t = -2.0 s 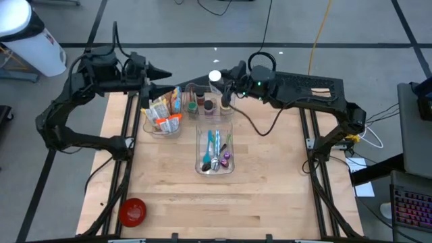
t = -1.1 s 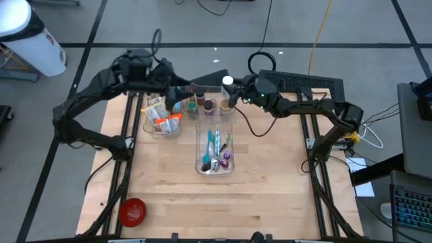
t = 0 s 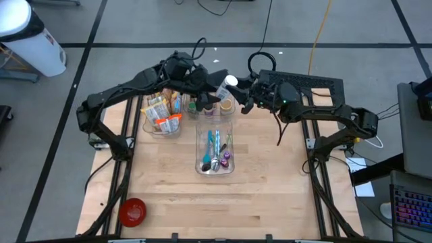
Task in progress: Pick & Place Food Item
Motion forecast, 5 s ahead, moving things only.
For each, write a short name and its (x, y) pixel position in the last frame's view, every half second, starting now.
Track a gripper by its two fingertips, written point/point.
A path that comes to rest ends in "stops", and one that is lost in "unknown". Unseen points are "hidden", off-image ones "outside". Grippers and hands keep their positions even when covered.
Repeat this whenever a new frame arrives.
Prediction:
white-capped spice jar: (226, 88) (228, 89) (229, 90) (231, 92) (232, 92) (229, 96) (226, 100) (223, 103) (212, 106) (207, 109) (208, 113)
robot's left gripper: (218, 90)/(220, 99) (222, 96)/(223, 103) (225, 97)/(225, 104) (227, 100)/(226, 107) (228, 101)/(228, 108) (229, 103)/(228, 110) (228, 103)/(227, 110) (217, 110)/(217, 117) (201, 110)/(201, 117) (197, 117)/(198, 124) (197, 116)/(198, 124)
robot's right gripper: (227, 85)/(228, 78) (229, 85)/(229, 79) (229, 87)/(229, 81) (230, 89)/(229, 83) (230, 91)/(229, 84) (229, 94)/(227, 86) (231, 98)/(227, 89) (239, 97)/(235, 88) (244, 95)/(238, 86) (230, 101)/(226, 92) (223, 110)/(221, 100)

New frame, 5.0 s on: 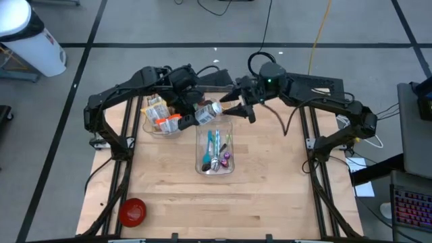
white-capped spice jar: (208, 113) (208, 114) (209, 115) (209, 116) (210, 116) (212, 113) (213, 101) (212, 94) (222, 86) (224, 91) (225, 96)
robot's left gripper: (197, 116)/(198, 124) (198, 119)/(199, 127) (198, 118)/(199, 126) (199, 118)/(199, 126) (199, 118)/(200, 126) (201, 111)/(204, 125) (189, 86)/(191, 101) (181, 78)/(182, 94) (182, 80)/(183, 96) (183, 79)/(183, 96) (188, 83)/(189, 98)
robot's right gripper: (223, 110)/(221, 100) (217, 113)/(215, 101) (217, 116)/(215, 105) (216, 120)/(213, 109) (215, 118)/(214, 110) (216, 115)/(214, 107) (220, 98)/(220, 91) (211, 94)/(212, 86) (219, 86)/(221, 78) (221, 92)/(223, 85) (223, 98)/(225, 91)

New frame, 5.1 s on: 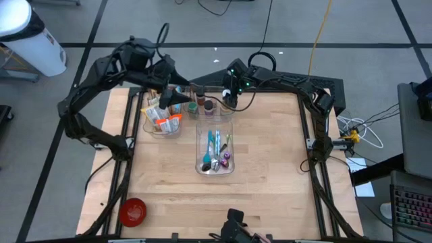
robot's left gripper: (190, 84)/(191, 100) (192, 86)/(193, 101) (191, 85)/(191, 100) (184, 78)/(186, 93) (143, 65)/(150, 81) (133, 77)/(142, 86) (137, 91)/(143, 99) (144, 99)/(150, 106) (150, 104)/(156, 111) (159, 107)/(164, 113) (160, 109)/(165, 115)
robot's right gripper: (223, 98)/(225, 91) (223, 99)/(225, 91) (221, 94)/(224, 84) (217, 80)/(222, 70) (228, 62)/(231, 56) (254, 81)/(256, 77) (268, 99)/(269, 98) (276, 107)/(276, 106) (274, 112)/(274, 112) stops

